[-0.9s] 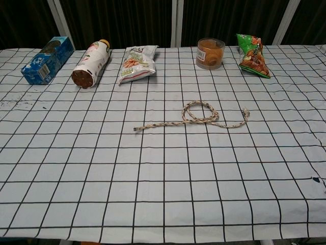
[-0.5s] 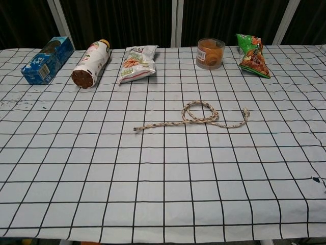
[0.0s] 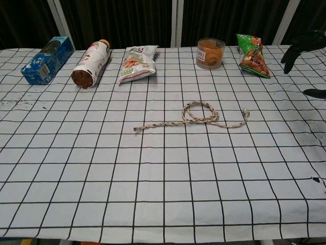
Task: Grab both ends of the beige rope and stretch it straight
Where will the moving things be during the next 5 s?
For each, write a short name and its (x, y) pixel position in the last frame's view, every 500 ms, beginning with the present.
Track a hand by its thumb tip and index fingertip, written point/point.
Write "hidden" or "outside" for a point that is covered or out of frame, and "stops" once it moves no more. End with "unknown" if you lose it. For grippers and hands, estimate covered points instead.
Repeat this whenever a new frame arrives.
beige braided rope: (196, 117) (196, 117) (196, 117) (196, 117) (196, 118) (193, 117) (188, 114) stops
left robot hand: outside outside outside outside outside outside (35, 91)/(53, 68) (93, 110)/(107, 92) (130, 123)/(139, 108) (138, 126)/(144, 113) (142, 127)/(144, 118)
right robot hand: (304, 92)/(286, 73) (260, 118)/(248, 108) (243, 121)/(234, 115) (239, 127)/(234, 123) (238, 127)/(235, 124) (236, 121)/(233, 119) (228, 110)/(225, 109) (224, 108)/(221, 107) (224, 109)/(220, 108) (226, 110)/(222, 109) (227, 111)/(224, 110)

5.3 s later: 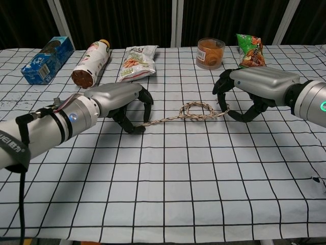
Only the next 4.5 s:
beige braided rope: (189, 114) (189, 114) (189, 113) (188, 110) (185, 104) (182, 105) (179, 109) (176, 113) (176, 119) (178, 120)
left robot hand: (145, 129)/(146, 122) (145, 127)/(144, 122) (144, 126)/(143, 122) (133, 117)/(132, 113) (96, 98)/(95, 94) (55, 94)/(53, 90) (44, 105)/(42, 100) (41, 110)/(39, 106) (41, 114)/(41, 110) (36, 108)/(47, 95)
right robot hand: (228, 112)/(225, 111) (228, 110)/(224, 109) (229, 108)/(226, 107) (242, 100)/(238, 98) (284, 81)/(280, 79) (320, 70)/(316, 67) (325, 101)/(325, 98) (325, 107)/(324, 104) (322, 116)/(318, 113) (325, 111)/(317, 92)

